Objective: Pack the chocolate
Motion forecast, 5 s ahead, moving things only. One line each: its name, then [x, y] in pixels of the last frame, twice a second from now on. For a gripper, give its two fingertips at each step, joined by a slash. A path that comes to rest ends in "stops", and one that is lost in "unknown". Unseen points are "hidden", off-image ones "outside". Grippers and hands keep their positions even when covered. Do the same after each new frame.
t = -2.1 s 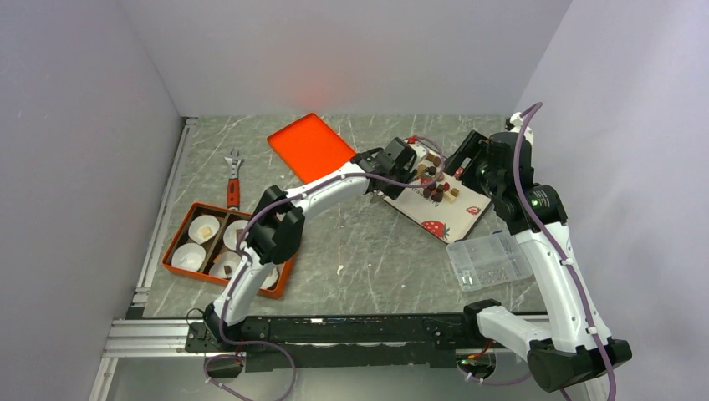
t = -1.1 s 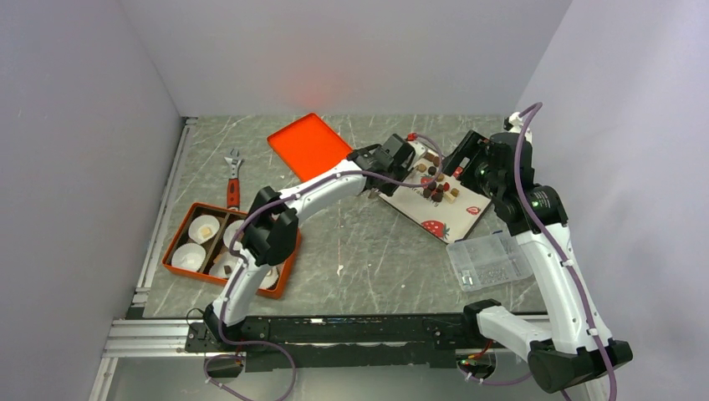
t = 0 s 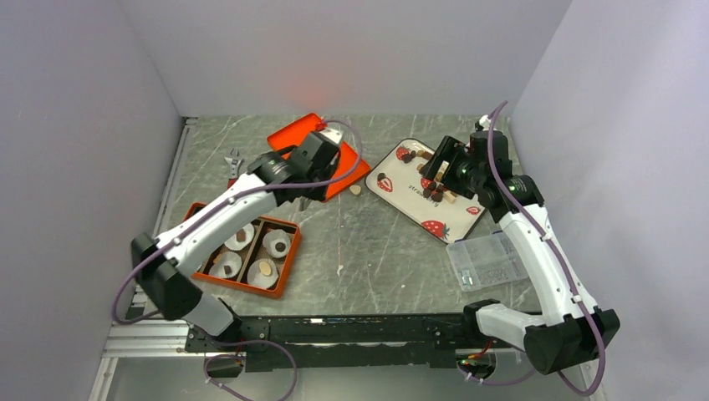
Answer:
metal tongs: [305, 199] [260, 226] [223, 253] [212, 255] [203, 256] [196, 255] [198, 256] [199, 260] [196, 255] [219, 242] [296, 236]
robot's left gripper: [312, 187]/[321, 190] [254, 221]/[263, 222] [218, 244]/[228, 242] [197, 259]/[206, 255] [190, 259]/[200, 254] [181, 256]/[191, 251] [190, 258]/[200, 254] [188, 263]/[200, 258] [187, 265]/[199, 259] [209, 227]/[223, 223] [307, 220]/[322, 222]
robot's right gripper: [422, 170]/[448, 182] [407, 180]/[431, 190] [393, 196]/[417, 204] [383, 208]/[407, 213] [369, 221]/[394, 220] [366, 228]/[392, 227] [366, 228]/[392, 227] [364, 230]/[390, 229] [363, 233]/[388, 231] [366, 215]/[393, 214] [391, 195]/[420, 198]

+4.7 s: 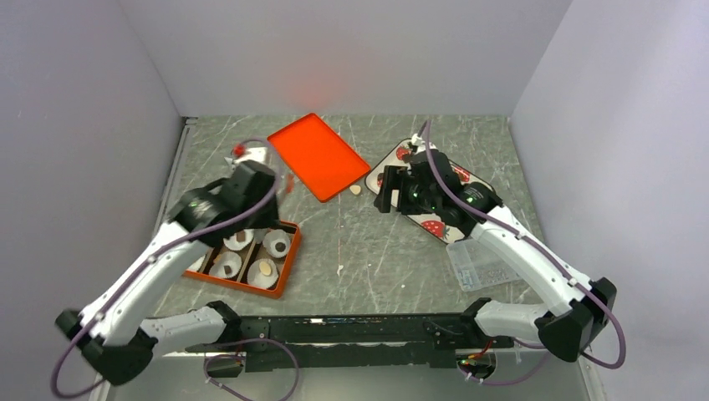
orange box with paper cups: [234, 248] [234, 248] [234, 248] [234, 248] [234, 248] [234, 248] [243, 247] [252, 243] stops
metal tongs: [258, 227] [331, 244] [347, 250] [362, 257] [370, 260] stops
robot's left gripper: [262, 215]/[277, 214] [337, 234]/[352, 239] [354, 260]/[370, 270] [349, 262]/[374, 279] [303, 222]/[326, 225] [282, 244]/[291, 244] [293, 244]/[294, 244] [311, 219]/[313, 219] [278, 193]/[295, 192] [230, 206]/[247, 200] [230, 207]/[247, 202]
robot's right gripper: [376, 202]/[405, 203] [394, 196]/[424, 201] [399, 203]/[429, 209] [408, 198]/[439, 208] [389, 185]/[419, 194] [378, 186]/[406, 193] [377, 187]/[406, 193] [372, 181]/[400, 186] [341, 161]/[363, 160] [302, 187]/[318, 180] [308, 193]/[316, 188]

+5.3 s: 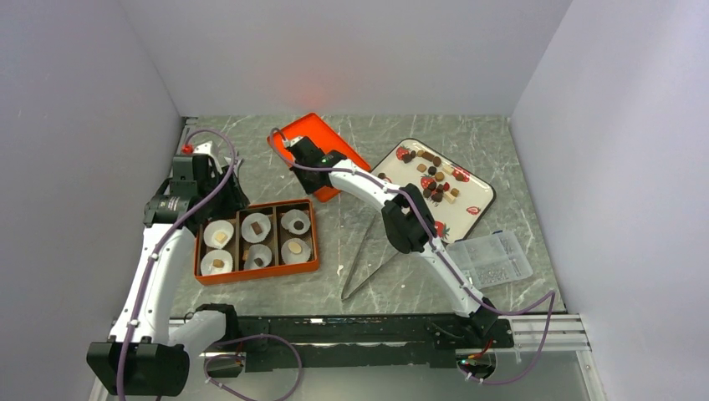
orange box lid: [319, 156] [314, 151] [301, 150] [300, 150] [305, 147] [294, 155] [297, 163] [296, 179] [296, 180] [296, 173] [282, 172]
robot's left gripper: [231, 207]/[248, 201] [237, 189]/[253, 177] [254, 159]/[266, 144] [269, 168]/[275, 151] [277, 162]/[277, 162] [270, 163]/[270, 162] [264, 174]/[264, 174] [261, 190]/[262, 190] [258, 192]/[264, 184] [221, 155]/[246, 139] [156, 173]/[190, 149]
robot's right gripper: [309, 190]/[310, 190] [305, 181]/[305, 181] [290, 161]/[290, 160] [282, 170]/[282, 169] [287, 176]/[288, 176] [287, 175]/[312, 144] [295, 256]/[304, 220] [303, 232]/[313, 204] [304, 227]/[304, 223] [301, 200]/[304, 194] [294, 177]/[297, 174]

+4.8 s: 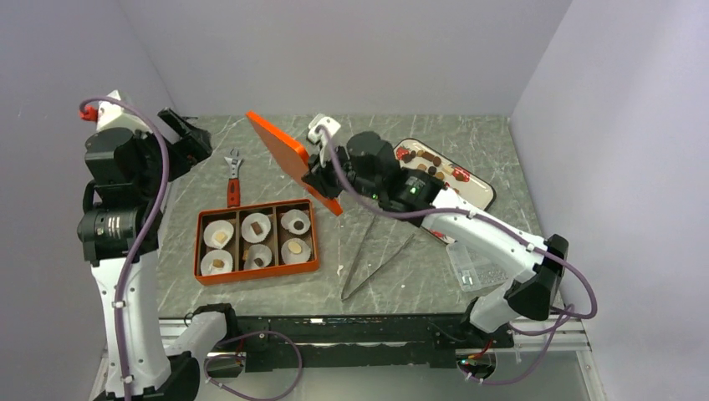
orange box lid: [294, 162] [263, 188] [244, 210] [241, 225] [244, 231] [248, 233] [250, 234] stops
robot's left gripper: [174, 151]/[207, 132] [155, 210]/[187, 185] [173, 222]/[199, 199] [176, 228]/[201, 204] [188, 241]/[210, 219] [193, 242]/[214, 222] [195, 241]/[214, 222] [195, 238]/[213, 219] [206, 227]/[224, 209] [199, 218]/[220, 199] [186, 244]/[207, 219]
robot's right gripper: [302, 178]/[306, 174] [283, 168]/[284, 169] [279, 181]/[280, 183] [273, 196]/[274, 199] [281, 208]/[282, 210] [288, 211]/[290, 214] [298, 213]/[301, 218] [302, 206]/[305, 212] [304, 206]/[309, 212] [310, 203]/[315, 208] [307, 195]/[322, 204]

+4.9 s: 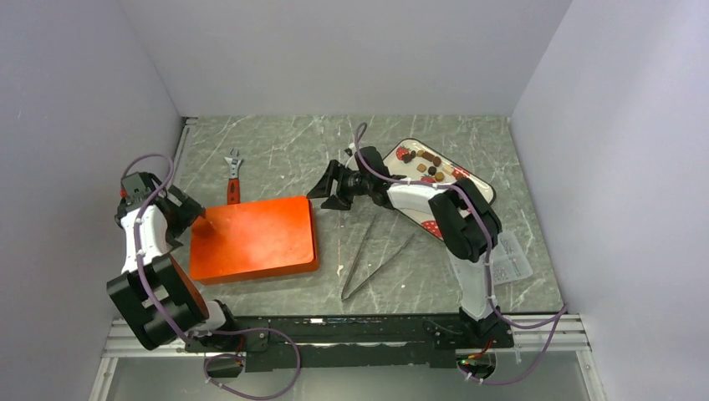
orange box lid: [253, 237] [254, 237] [254, 237] [255, 236] [255, 233] [266, 228] [271, 226] stops
orange box with paper cups: [257, 240] [257, 240] [257, 240] [257, 239] [256, 237] [267, 233] [273, 230] stops
robot's left gripper: [182, 242]/[204, 217] [190, 241]/[211, 216] [193, 242]/[212, 219] [194, 239]/[213, 218] [197, 231]/[216, 211] [211, 224]/[231, 205] [211, 226]/[234, 208] [212, 229]/[233, 212] [212, 229]/[233, 212] [212, 229]/[232, 211] [197, 211]/[222, 193]
robot's right gripper: [308, 196]/[321, 206] [306, 204]/[324, 209] [304, 221]/[320, 223] [303, 219]/[317, 220] [305, 216]/[318, 218] [315, 205]/[327, 207] [315, 204]/[328, 207] [317, 204]/[331, 206] [317, 179]/[318, 179] [318, 186]/[318, 186] [317, 186]/[319, 186]

